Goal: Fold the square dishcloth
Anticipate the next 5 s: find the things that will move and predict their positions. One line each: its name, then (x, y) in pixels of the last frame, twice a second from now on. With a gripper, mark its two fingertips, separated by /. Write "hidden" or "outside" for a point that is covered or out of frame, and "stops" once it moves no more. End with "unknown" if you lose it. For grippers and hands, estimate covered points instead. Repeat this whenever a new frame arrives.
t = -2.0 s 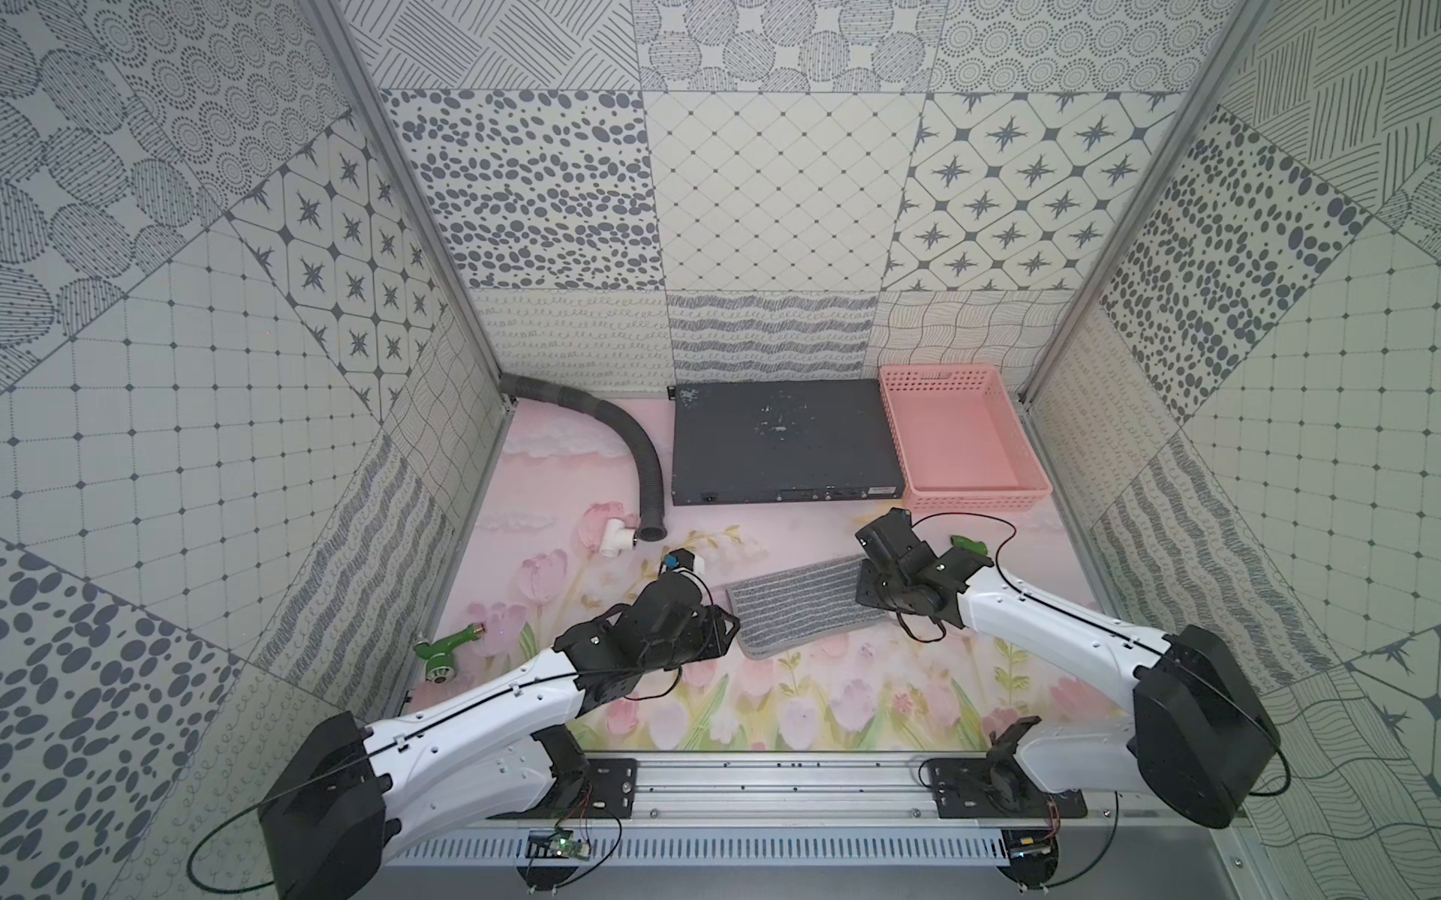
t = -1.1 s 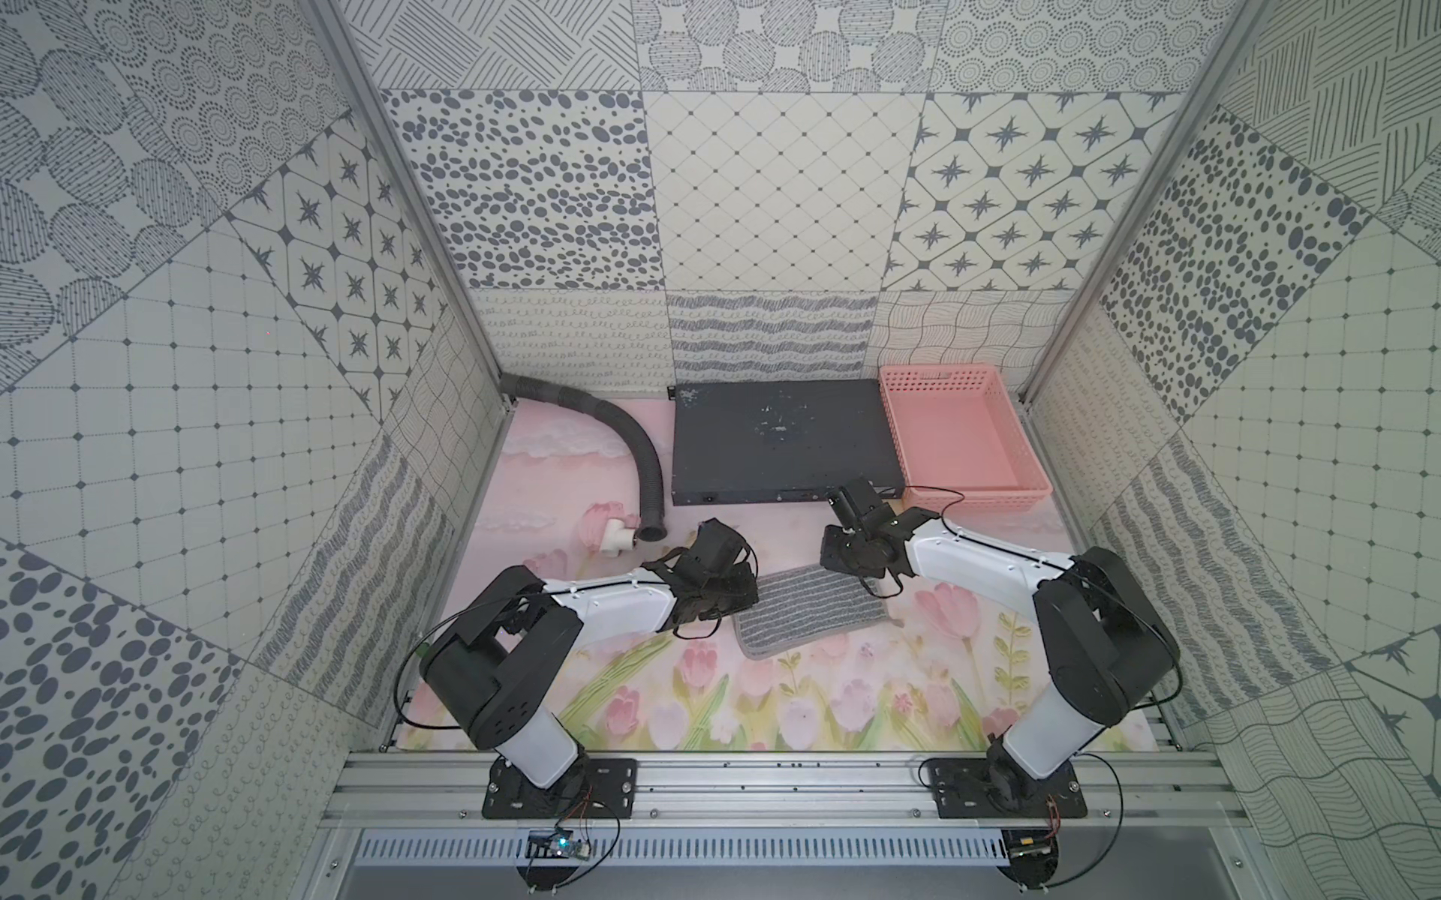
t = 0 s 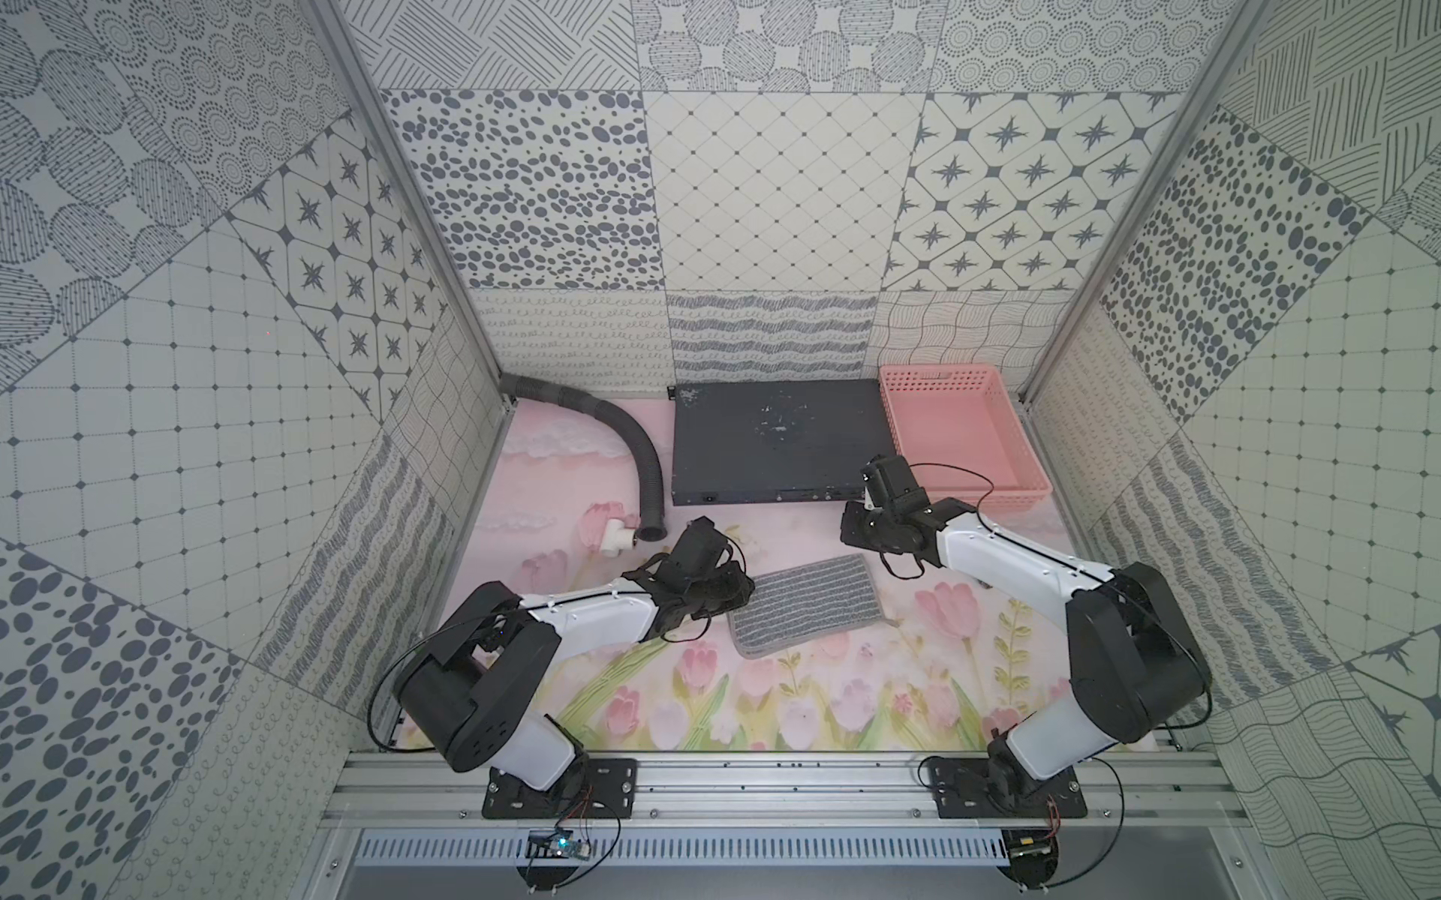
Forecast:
grey striped dishcloth: (804, 603) (804, 603) (804, 603) (804, 603) (804, 603) (804, 603) (804, 603) (804, 603) (802, 601) (770, 601) (763, 598)
robot's left gripper: (744, 587)/(754, 584) (747, 616)/(754, 614) (750, 620)/(756, 617) (735, 620)/(745, 616) (716, 625)/(731, 619) (711, 651)/(733, 643) (726, 643)/(744, 636) (731, 635)/(741, 632) (734, 631)/(734, 631) (697, 619)/(697, 619) (694, 603)/(694, 603)
robot's right gripper: (841, 528)/(852, 530) (839, 558)/(848, 561) (850, 562)/(858, 565) (857, 545)/(872, 549) (871, 563)/(889, 568) (871, 595)/(888, 600) (871, 604)/(889, 609) (873, 604)/(890, 609) (872, 600)/(890, 605) (867, 601)/(884, 607) (840, 595)/(852, 600)

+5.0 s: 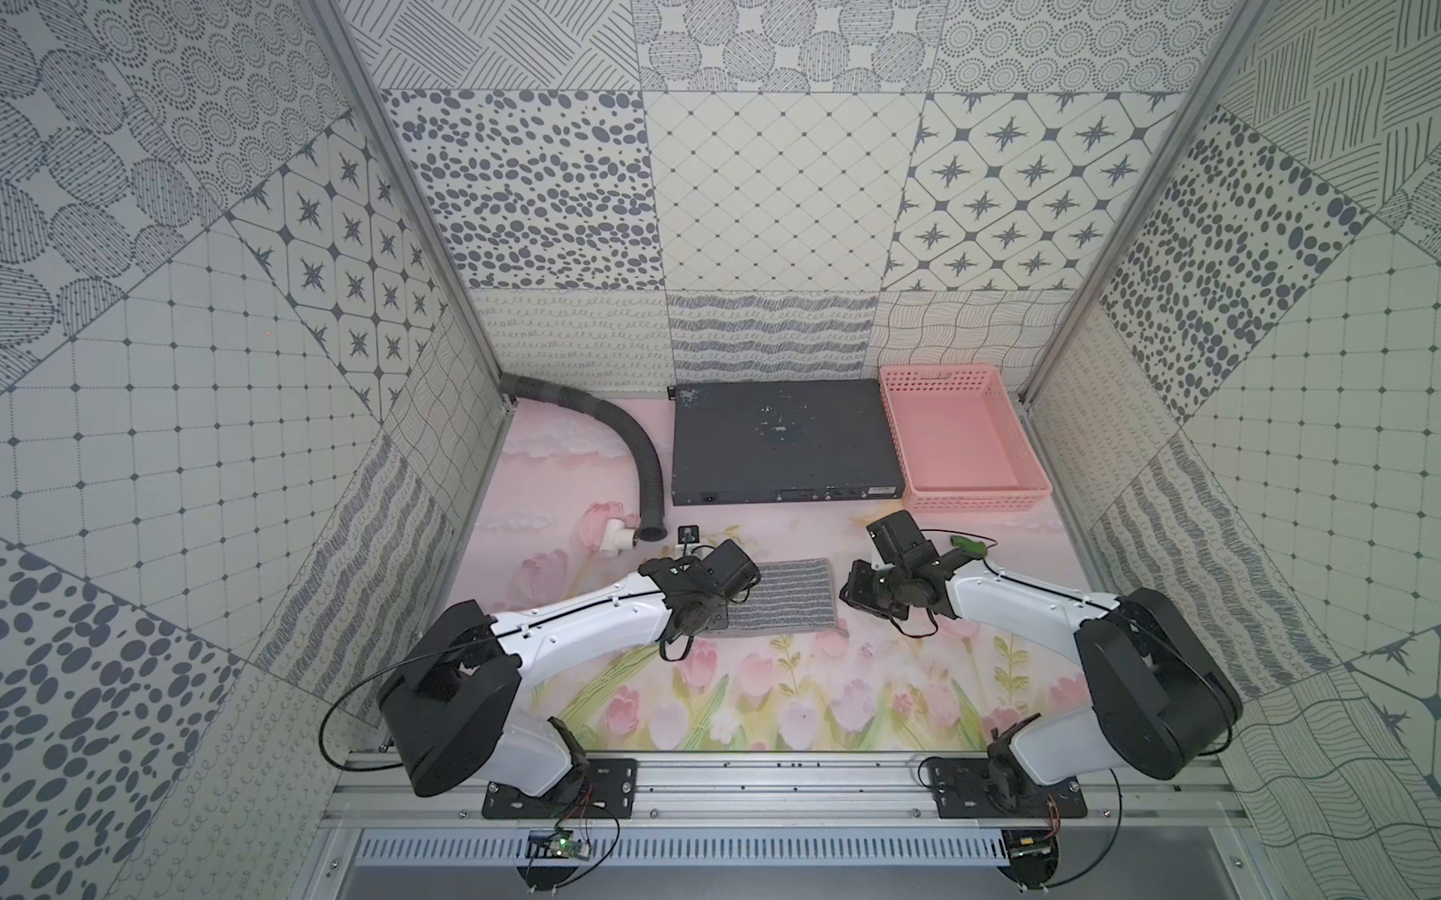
grey striped dishcloth: (763, 598) (769, 597) (778, 596) (789, 596) stops
robot's left gripper: (694, 603)/(694, 603) (707, 597)/(707, 597) (740, 593)/(740, 593) (785, 590)/(785, 590) (812, 590)/(812, 590) (817, 592)/(817, 592) (824, 594)/(824, 594) (829, 595)/(829, 595) (821, 595)/(835, 591) (830, 580)/(845, 574) (789, 568)/(799, 562)
robot's right gripper: (840, 595)/(852, 600) (830, 595)/(839, 598) (829, 593)/(834, 595) (828, 593)/(833, 595) (826, 591)/(831, 593) (825, 590)/(830, 592) (825, 590)/(830, 592) (825, 590)/(830, 592) (830, 589)/(835, 591) (839, 582)/(847, 585) (807, 583)/(815, 583)

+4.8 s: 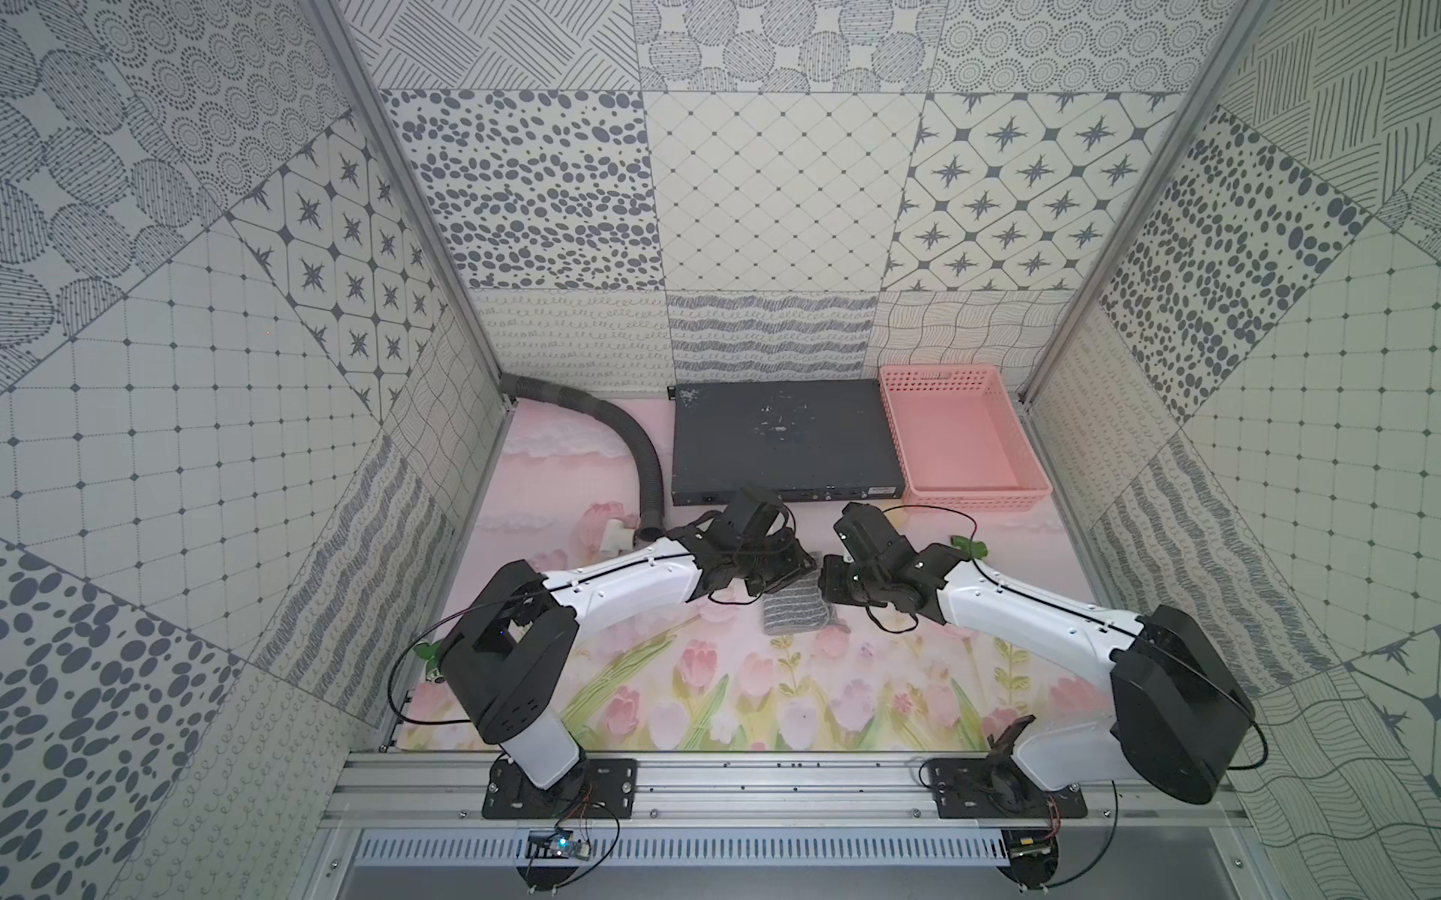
robot's left gripper: (805, 569)/(815, 563) (782, 568)/(791, 563) (778, 574)/(787, 569) (773, 577)/(786, 571) (776, 560)/(792, 554) (784, 605)/(795, 602) (785, 617)/(795, 614) (785, 618)/(797, 614) (794, 584)/(808, 579) (783, 569)/(792, 565) (777, 572)/(784, 569)
robot's right gripper: (820, 582)/(828, 583) (804, 598)/(815, 598) (820, 601)/(832, 601) (828, 600)/(839, 600) (825, 588)/(852, 589) (802, 557)/(825, 557) (796, 559)/(816, 560) (798, 555)/(817, 556) (799, 533)/(836, 536) (811, 590)/(844, 596) (802, 593)/(833, 600)

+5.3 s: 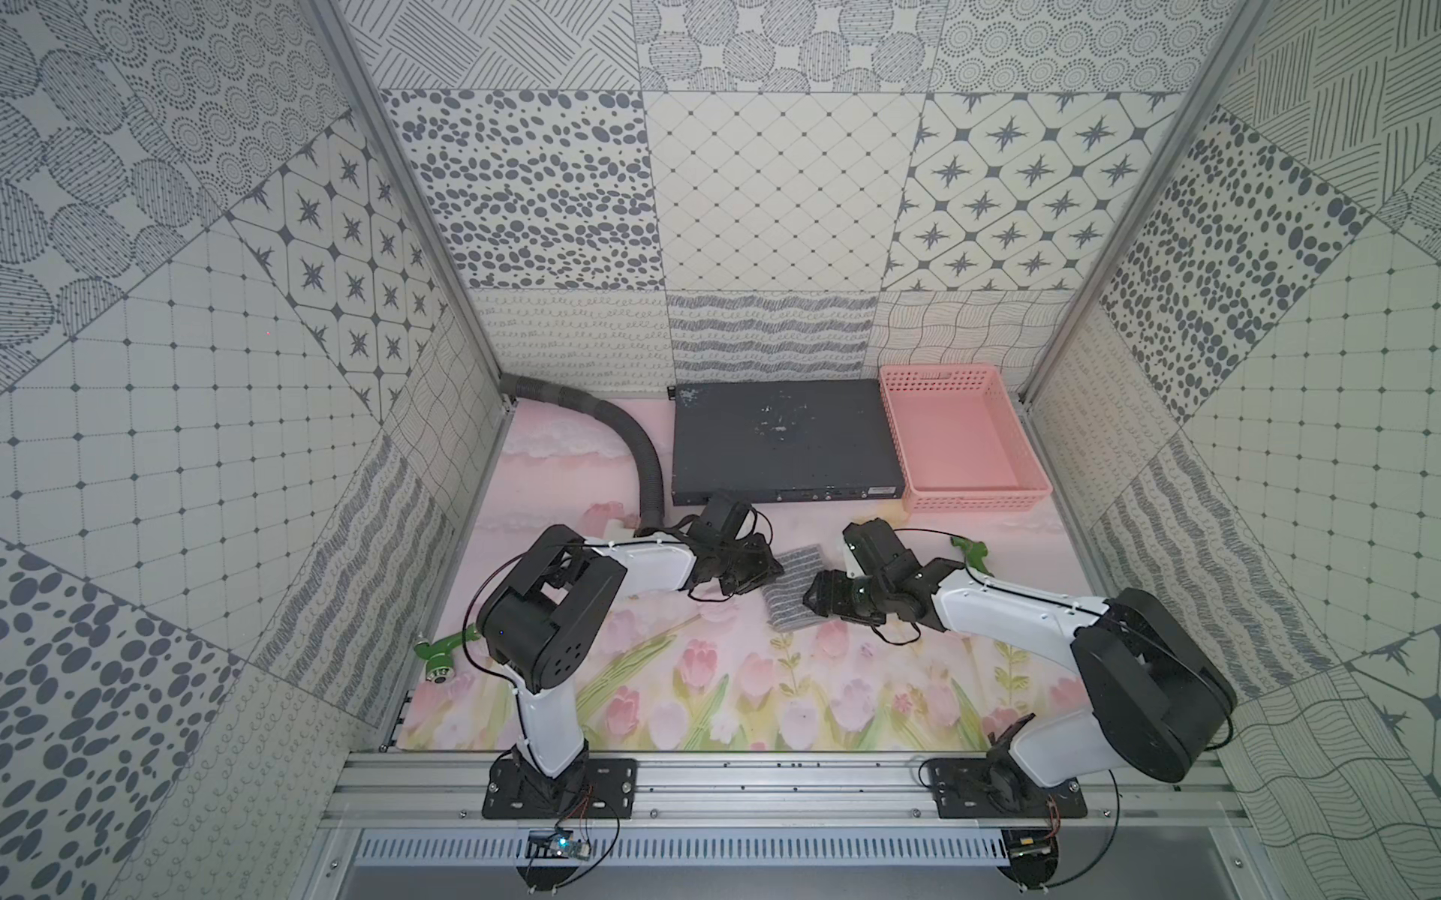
robot's left gripper: (777, 573)/(784, 569) (776, 559)/(785, 554) (769, 540)/(781, 534) (772, 586)/(782, 581) (769, 586)/(785, 578) (738, 560)/(779, 544) (659, 543)/(709, 529) (610, 534)/(663, 523) (584, 536)/(637, 526) (589, 527)/(642, 523) (605, 537)/(656, 540)
robot's right gripper: (805, 600)/(836, 607) (798, 594)/(826, 604) (803, 573)/(834, 583) (806, 578)/(838, 587) (809, 572)/(848, 582) (873, 528)/(923, 544) (921, 512)/(978, 524) (932, 540)/(989, 547) (940, 509)/(995, 519) stops

